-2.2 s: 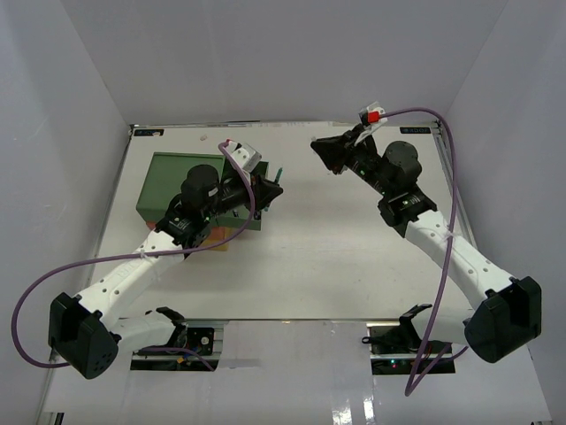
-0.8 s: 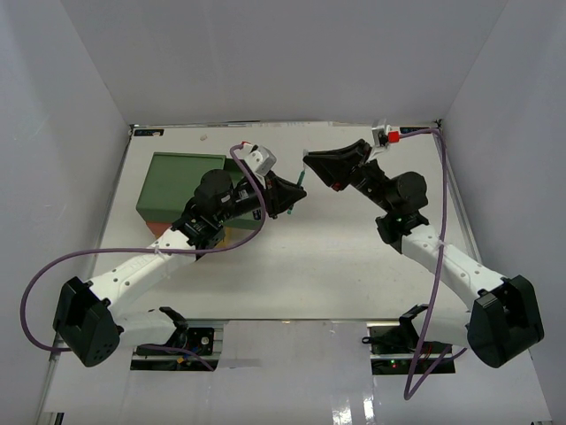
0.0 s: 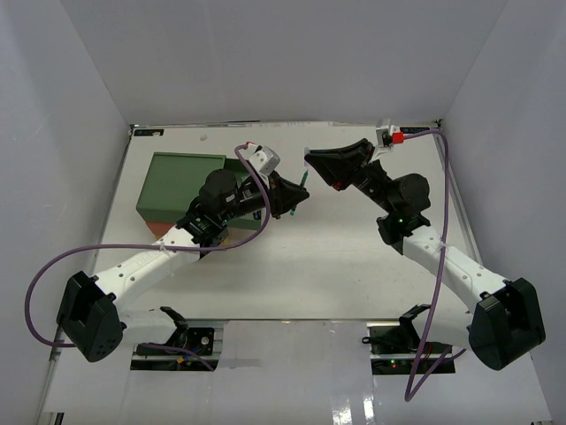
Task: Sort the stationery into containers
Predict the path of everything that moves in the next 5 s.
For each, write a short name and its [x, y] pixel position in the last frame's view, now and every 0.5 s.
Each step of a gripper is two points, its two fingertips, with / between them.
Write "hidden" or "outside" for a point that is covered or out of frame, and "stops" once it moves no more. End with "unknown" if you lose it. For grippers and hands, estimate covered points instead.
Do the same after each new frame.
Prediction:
green pen: [300, 191] [301, 187] [303, 184] [306, 182] [306, 179] [306, 179] [304, 186] [302, 191] stops
robot's left gripper: [308, 191]/[309, 193] [309, 187]/[310, 189] [311, 184]/[312, 185] [315, 182]/[316, 184] [315, 178]/[316, 180] [314, 178]/[315, 180] [309, 190]/[310, 191] [309, 191]/[311, 193] stops
robot's right gripper: [307, 153]/[308, 150] [307, 155]/[308, 153] [309, 154]/[310, 152] [310, 155]/[311, 153] [309, 162]/[313, 156] [310, 178]/[326, 159] [321, 165]/[344, 150] [307, 154]/[330, 146] [294, 163]/[315, 155] [293, 164]/[308, 158] [297, 162]/[305, 159]

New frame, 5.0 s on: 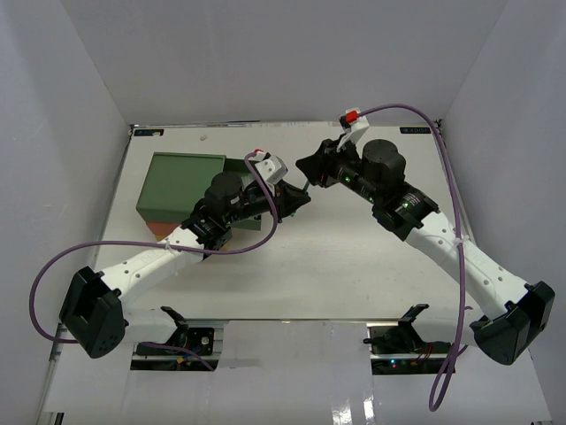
green pen: [302, 193] [302, 193] [302, 193] [302, 192] [301, 190] [301, 188] [300, 185] stops
robot's left gripper: [309, 195]/[310, 197] [309, 196]/[310, 198] [309, 196]/[310, 198] [309, 194]/[310, 196] [308, 191]/[310, 192] [307, 188]/[309, 190] [308, 184]/[309, 186] [308, 183]/[310, 185] stops
robot's right gripper: [297, 162]/[305, 159] [296, 163]/[300, 162] [296, 164]/[299, 163] [296, 162]/[300, 161] [295, 159]/[298, 159] [294, 159]/[297, 158] [294, 157]/[297, 156] [293, 156]/[297, 155] [292, 158]/[296, 157] [292, 155]/[295, 154] [290, 154]/[293, 153]

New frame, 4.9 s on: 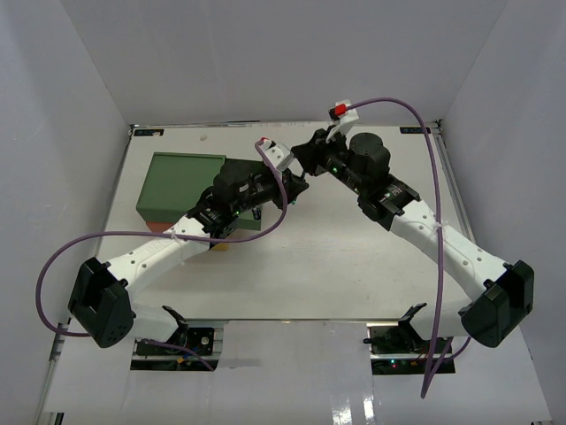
green pen: [301, 181] [303, 184] [306, 186] [304, 185] [304, 186] [305, 188] stops
robot's left gripper: [308, 180]/[309, 181] [306, 185]/[307, 187] [313, 183]/[314, 185] [310, 183]/[311, 185] [310, 185]/[311, 187] [311, 189]/[313, 190] [313, 190]/[314, 191] stops
robot's right gripper: [291, 154]/[294, 153] [291, 160]/[294, 159] [298, 158]/[301, 157] [293, 158]/[296, 158] [292, 165]/[294, 164] [292, 174]/[300, 171] [297, 177]/[319, 170] [297, 179]/[319, 170] [296, 176]/[315, 168] [299, 171]/[311, 167] [305, 168]/[310, 167]

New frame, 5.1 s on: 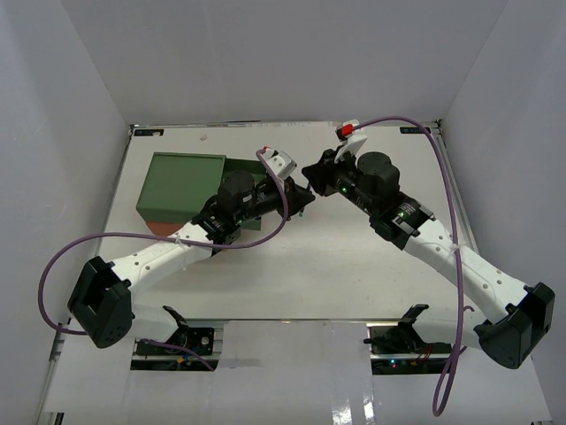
green pen: [307, 192] [308, 191] [310, 191] [311, 190] [311, 189] [305, 180] [277, 174] [259, 187] [249, 181] stops
clear pen cap: hidden hidden hidden hidden [315, 170] [311, 161] [287, 151] hidden hidden hidden hidden
robot's left gripper: [313, 194]/[314, 196] [312, 192]/[316, 197] [311, 194]/[317, 201] [314, 199]/[315, 200] [314, 200]/[315, 201] [308, 183]/[310, 185] [275, 184]/[277, 185] [255, 190]/[257, 192] [246, 190]/[248, 191] [246, 193]/[248, 194] [244, 196]/[246, 197]
robot's right gripper: [304, 168]/[308, 167] [305, 167]/[308, 166] [307, 164]/[310, 164] [307, 167]/[310, 166] [315, 166]/[333, 161] [338, 180]/[369, 172] [340, 194]/[372, 185] [337, 207]/[367, 197] [335, 215]/[364, 204] stops

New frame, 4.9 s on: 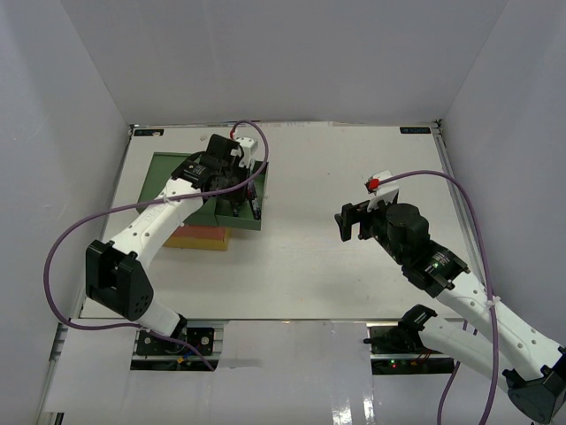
green pen: [249, 181] [249, 181] [249, 182] [250, 190] [249, 193] [249, 194] [247, 194] [238, 194] hidden hidden hidden
clear pen cap: hidden hidden hidden hidden [248, 179] [247, 179] [245, 180] [236, 180] hidden hidden hidden
green drawer: [229, 193] [229, 193] [229, 193] [229, 193] [229, 193] [229, 193] [227, 193] [214, 192] [189, 190] stops
robot's left gripper: [244, 196]/[246, 197] [244, 196]/[247, 197] [244, 196]/[249, 198] [243, 192]/[251, 194] [239, 159]/[260, 164] [187, 151]/[217, 148] [169, 170]/[198, 163] [174, 170]/[202, 163] [179, 168]/[207, 162] [182, 169]/[209, 164] [163, 152]/[195, 150]
robot's right gripper: [336, 215]/[365, 204] [336, 216]/[366, 204] [336, 216]/[366, 204] [336, 216]/[366, 204] [320, 219]/[346, 203] [281, 220]/[294, 196] [261, 215]/[268, 189] [247, 210]/[251, 184] [223, 206]/[226, 180] [225, 203]/[233, 178] [316, 161]/[347, 138]

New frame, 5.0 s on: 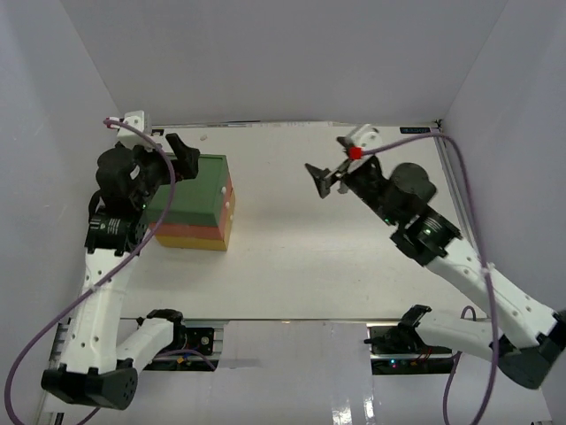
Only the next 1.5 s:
robot's left gripper: [166, 152]/[197, 150] [132, 189]/[169, 189] [128, 219]/[165, 215] [127, 228]/[162, 222]
robot's right gripper: [305, 163]/[334, 139] [416, 184]/[456, 180] [404, 199]/[443, 192] [403, 201]/[442, 194]

